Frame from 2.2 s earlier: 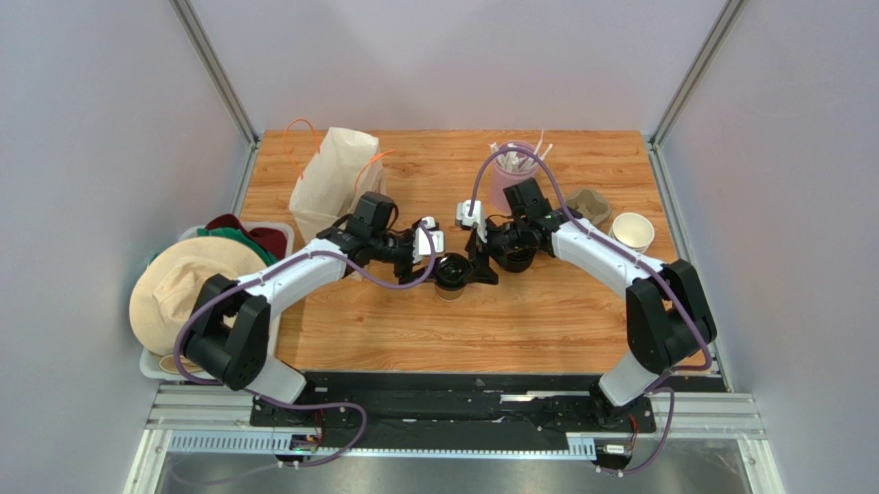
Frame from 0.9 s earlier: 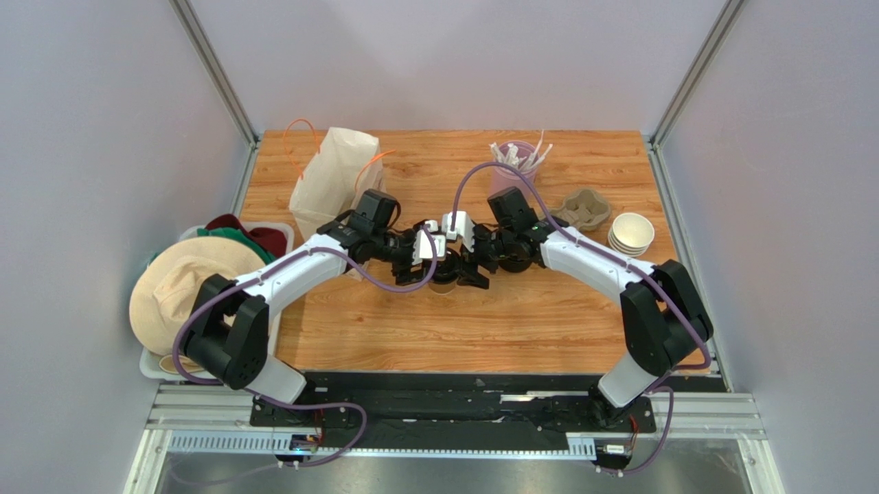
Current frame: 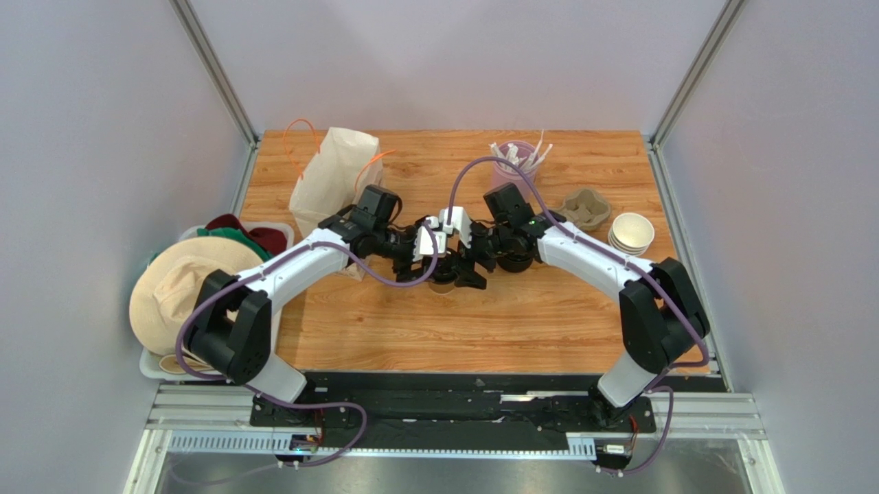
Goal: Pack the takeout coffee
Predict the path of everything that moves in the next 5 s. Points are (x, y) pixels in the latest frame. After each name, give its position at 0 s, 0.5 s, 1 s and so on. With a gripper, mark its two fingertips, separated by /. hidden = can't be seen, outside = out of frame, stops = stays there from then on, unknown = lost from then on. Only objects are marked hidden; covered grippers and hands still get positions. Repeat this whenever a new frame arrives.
robot's left gripper: (438, 250)/(435, 282) (438, 250)/(434, 282) (437, 250)/(433, 281) (437, 248)/(433, 279) (437, 239)/(437, 271) (421, 238)/(425, 269) (426, 243)/(428, 273) (433, 245)/(434, 275) (436, 249)/(436, 278) stops
robot's right gripper: (454, 285)/(458, 253) (455, 287)/(459, 256) (458, 288)/(464, 256) (457, 284)/(462, 258) (449, 277)/(454, 251) (444, 271)/(445, 243) stops

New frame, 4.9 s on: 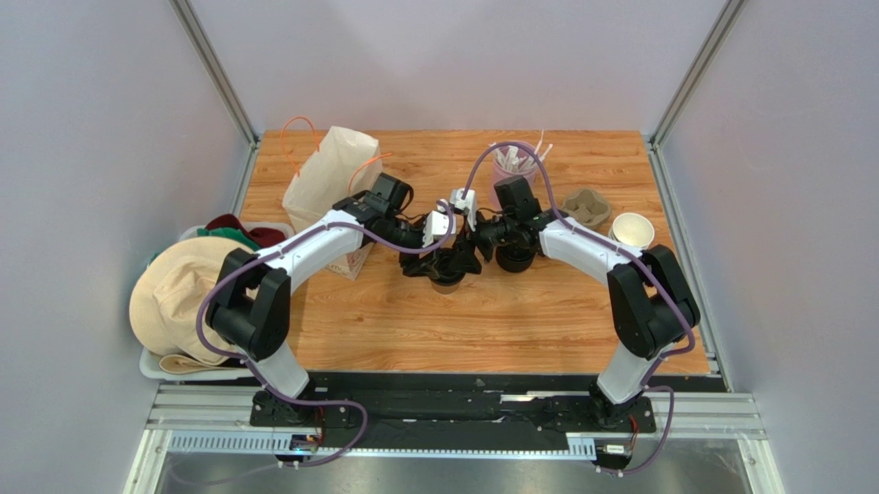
robot's left gripper: (440, 254)/(439, 278) (438, 252)/(438, 279) (442, 252)/(440, 279) (444, 251)/(443, 279) (445, 248)/(445, 279) (445, 248)/(445, 279) (444, 248)/(445, 280) (445, 245)/(447, 277) (444, 231)/(448, 265) (440, 185)/(451, 225) (370, 117)/(404, 152)
robot's right gripper: (447, 269)/(452, 249) (448, 268)/(453, 248) (446, 268)/(451, 249) (447, 267)/(453, 249) (449, 266)/(455, 248) (449, 265)/(456, 245) (450, 263)/(459, 241) (449, 258)/(459, 236) (446, 243)/(458, 218) (481, 194)/(504, 175) (471, 233)/(483, 210)

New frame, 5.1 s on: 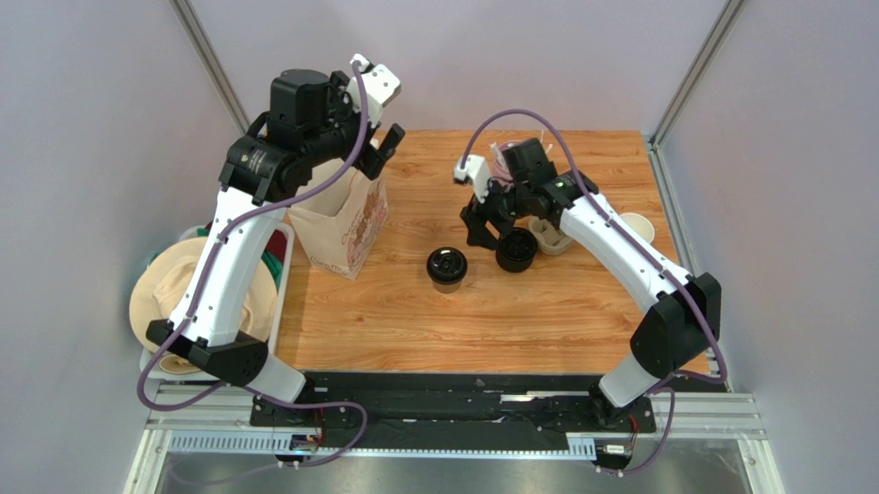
brown coffee cup with black lid: (446, 270) (446, 270) (446, 270) (451, 267) (458, 240) (475, 191) (484, 179) (495, 157) (511, 144) (514, 129) (470, 137)
paper bag with orange handles: (338, 207) (338, 207) (338, 207) (338, 207) (338, 207) (339, 209) (341, 210) (379, 229) (400, 241) stops
robot's left gripper: (360, 118)/(395, 150) (331, 145)/(366, 171) (324, 146)/(361, 172) (324, 146)/(361, 172) (332, 147)/(367, 175) (351, 159)/(376, 185) (376, 174)/(376, 174) (401, 181)/(401, 181) (427, 206)/(427, 206) (431, 202)/(440, 229) (385, 142)/(410, 182)
robot's right gripper: (468, 243)/(479, 219) (443, 281)/(449, 259) (443, 277)/(448, 260) (447, 271)/(447, 271) (455, 244)/(455, 244) (484, 196)/(484, 196) (496, 186)/(496, 186) (506, 166)/(506, 166) (522, 153)/(522, 153) (526, 141)/(526, 141) (479, 142)/(479, 141)

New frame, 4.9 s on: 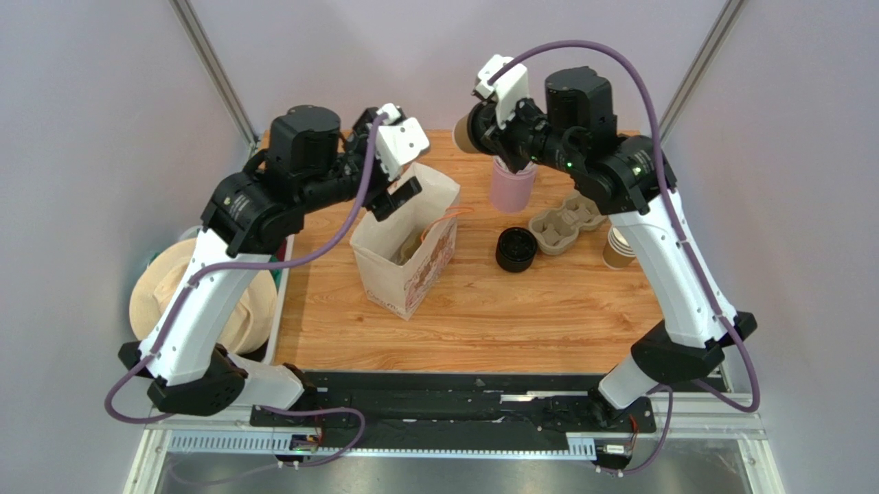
brown coffee cup with black lid: (475, 132) (425, 178) (414, 196) (416, 210) (421, 227) (424, 231) (422, 226) (418, 227) (421, 227) (423, 234) (423, 237)
robot's left gripper: (392, 146)/(416, 187) (342, 141)/(373, 172) (359, 151)/(376, 168) (371, 160)/(372, 160) (379, 166)/(379, 166) (365, 165)/(365, 165) (359, 163)/(359, 163) (368, 165)/(368, 165) (371, 166)/(371, 166) (361, 164)/(361, 164) (359, 165)/(359, 165)
robot's right gripper: (485, 139)/(485, 138) (429, 182)/(430, 182) (416, 198)/(416, 198) (415, 207)/(415, 207) (421, 227)/(421, 227) (424, 232)/(424, 232) (426, 226)/(426, 226) (416, 222)/(416, 222) (421, 217)/(421, 216) (428, 232)/(428, 232) (426, 238)/(426, 238)

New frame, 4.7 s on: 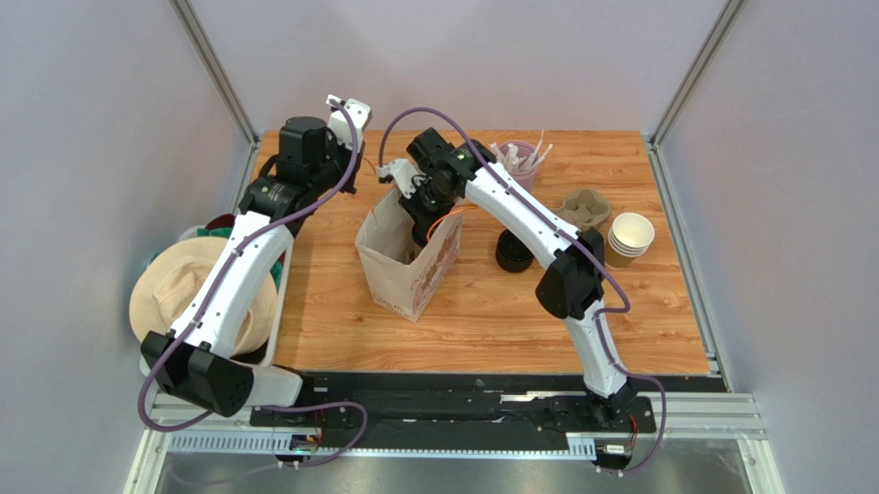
robot's left gripper: (359, 165)/(359, 165) (356, 170)/(356, 170) (354, 181)/(354, 181) (350, 188)/(350, 188) (345, 188)/(345, 188) (343, 169)/(343, 169) (347, 174)/(347, 174) stops
robot's right gripper: (426, 237)/(426, 237) (427, 237)/(427, 237) (427, 235)/(427, 235) (427, 236)/(427, 236) (428, 237)/(428, 237) (430, 240)/(430, 240) (429, 240)/(429, 240) (425, 243)/(426, 242) (423, 248)/(427, 238) stops

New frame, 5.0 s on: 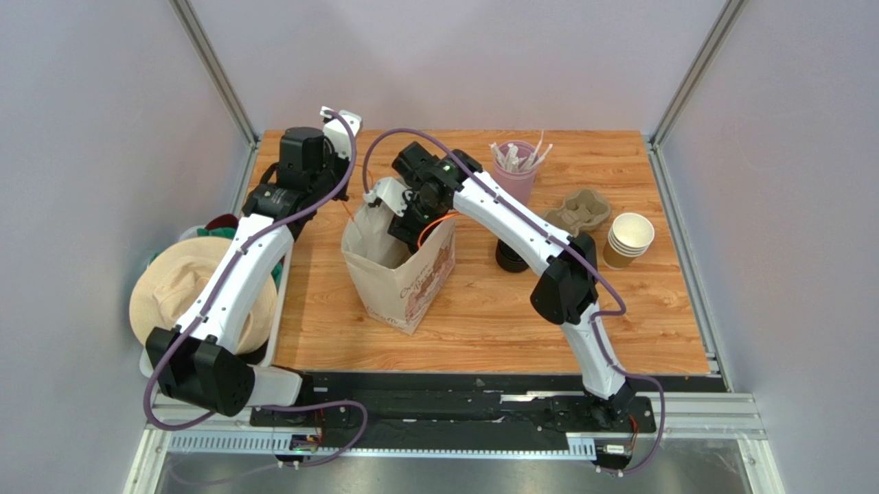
robot's left gripper: (346, 176)/(346, 176) (347, 176)/(347, 176) (348, 177)/(348, 177) (351, 177)/(351, 177) (340, 156)/(364, 169) (344, 148)/(372, 170) (347, 163)/(373, 187) (348, 166)/(374, 191) (349, 169)/(375, 194) stops
robot's right gripper: (424, 255)/(432, 233) (423, 253)/(433, 231) (418, 244)/(430, 218) (414, 223)/(428, 193) (441, 165)/(466, 128) (528, 127)/(554, 116) (538, 127)/(558, 127) (544, 135)/(559, 137) (541, 145)/(554, 147) (541, 157)/(549, 158) (539, 158)/(544, 158)

